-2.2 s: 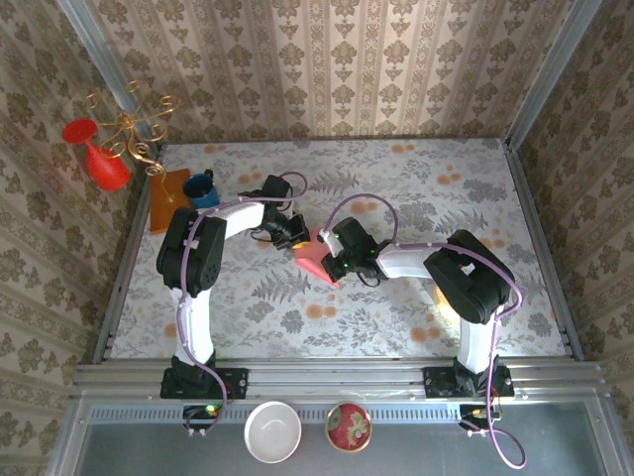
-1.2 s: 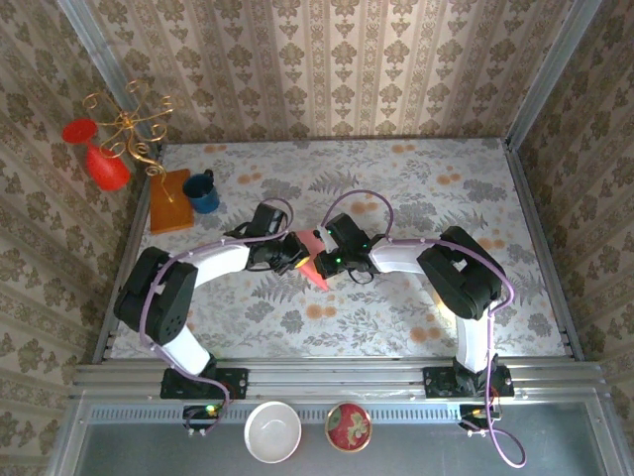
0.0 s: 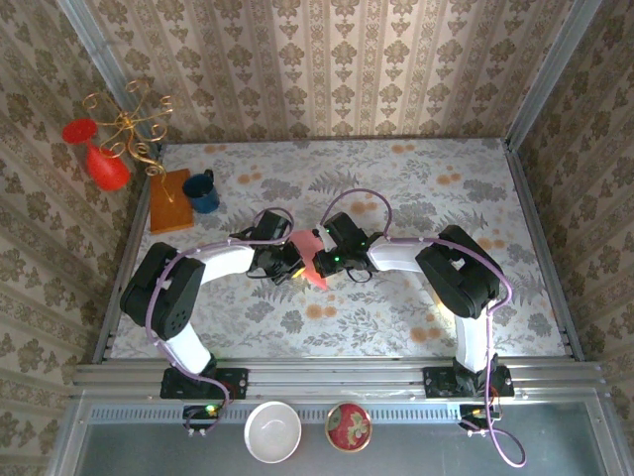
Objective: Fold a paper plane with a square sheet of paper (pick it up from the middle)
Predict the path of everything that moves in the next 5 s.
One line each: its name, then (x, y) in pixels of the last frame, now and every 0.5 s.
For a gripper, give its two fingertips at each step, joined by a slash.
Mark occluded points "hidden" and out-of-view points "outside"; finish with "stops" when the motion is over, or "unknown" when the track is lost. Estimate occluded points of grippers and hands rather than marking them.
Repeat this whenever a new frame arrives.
robot's left gripper: (301, 269)/(302, 269) (301, 270)/(301, 270) (304, 266)/(304, 266) (304, 266)/(305, 266) (304, 266)/(305, 266) (305, 266)/(305, 266) (305, 266)/(305, 266) (306, 264)/(306, 264) (307, 263)/(307, 263) stops
robot's right gripper: (317, 264)/(318, 264) (314, 264)/(325, 261) (325, 260)/(332, 259) (315, 267)/(316, 267) (316, 273)/(317, 273) (318, 274)/(319, 274) (326, 280)/(328, 280) (327, 274)/(328, 273) stops

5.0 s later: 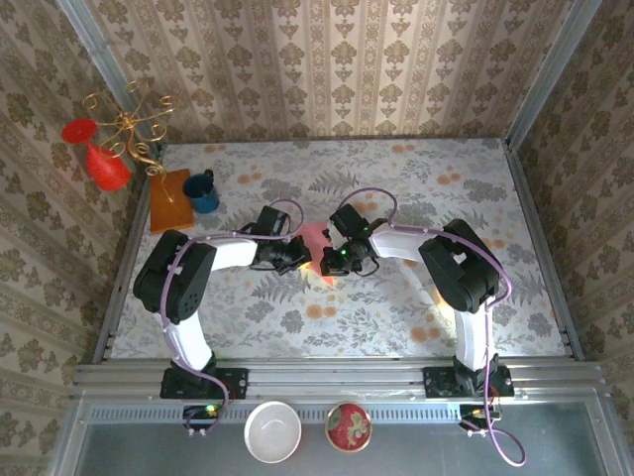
robot's left gripper: (310, 260)/(310, 260) (283, 245)/(283, 245) (313, 257)/(313, 256) (311, 261)/(311, 261) (312, 260)/(312, 260) (312, 260)/(313, 260) (313, 260)/(313, 260) (313, 260)/(313, 260) (314, 259)/(314, 259) (304, 261)/(307, 259) (292, 266)/(298, 261)
robot's right gripper: (326, 273)/(327, 273) (327, 274)/(327, 274) (326, 273)/(327, 273) (335, 261)/(335, 261) (328, 252)/(329, 252) (333, 253)/(334, 253) (329, 248)/(329, 248) (334, 245)/(335, 246) (332, 244)/(333, 244) (329, 254)/(329, 254) (328, 253)/(328, 254)

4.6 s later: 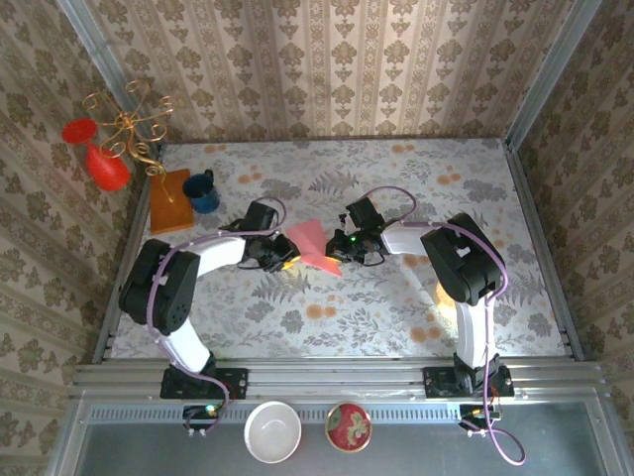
robot's left gripper: (294, 261)/(299, 257) (294, 265)/(299, 260) (296, 258)/(301, 252) (297, 257)/(302, 252) (296, 257)/(299, 253) (300, 252)/(303, 248) (303, 249)/(307, 245) (305, 251)/(306, 250) (303, 245)/(304, 244) stops

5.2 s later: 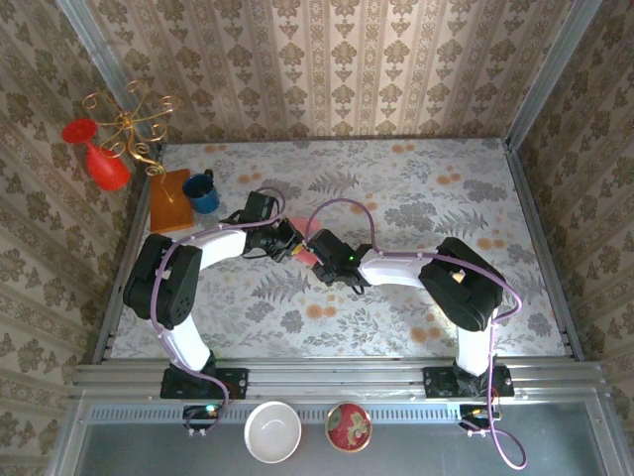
robot's left gripper: (304, 245)/(305, 243) (286, 244)/(291, 237) (283, 248)/(291, 239) (309, 259)/(316, 253) (313, 256)/(319, 250) (313, 258)/(320, 252) (311, 260)/(321, 252) (311, 260)/(321, 252) (310, 254)/(317, 248) (323, 245)/(326, 243) (323, 249)/(326, 247)

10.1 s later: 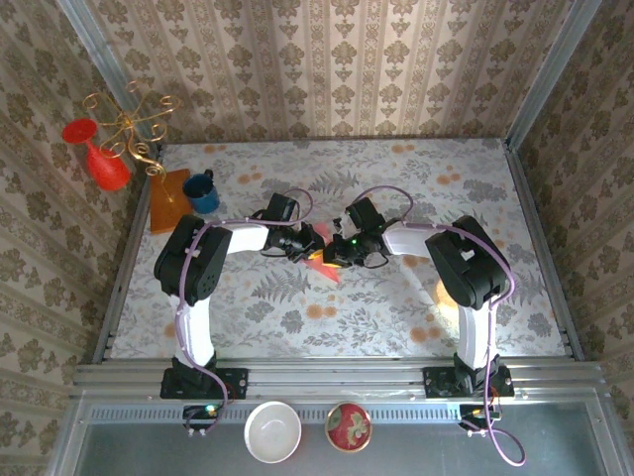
robot's left gripper: (323, 252)/(325, 250) (323, 252)/(325, 250) (323, 252)/(325, 250) (323, 252)/(325, 250) (323, 251)/(325, 250) (328, 256)/(330, 255) (324, 258)/(326, 257) (304, 236)/(305, 235) (288, 222)/(290, 221) (306, 231)/(315, 228) (313, 246)/(324, 239)
robot's right gripper: (324, 261)/(325, 261) (326, 266)/(328, 267) (341, 287)/(342, 287) (332, 264)/(333, 264) (331, 272)/(332, 272) (333, 272)/(333, 272) (334, 273)/(334, 274) (334, 274)/(335, 274) (335, 274)/(336, 274) (333, 248)/(342, 250) (340, 249)/(348, 252)

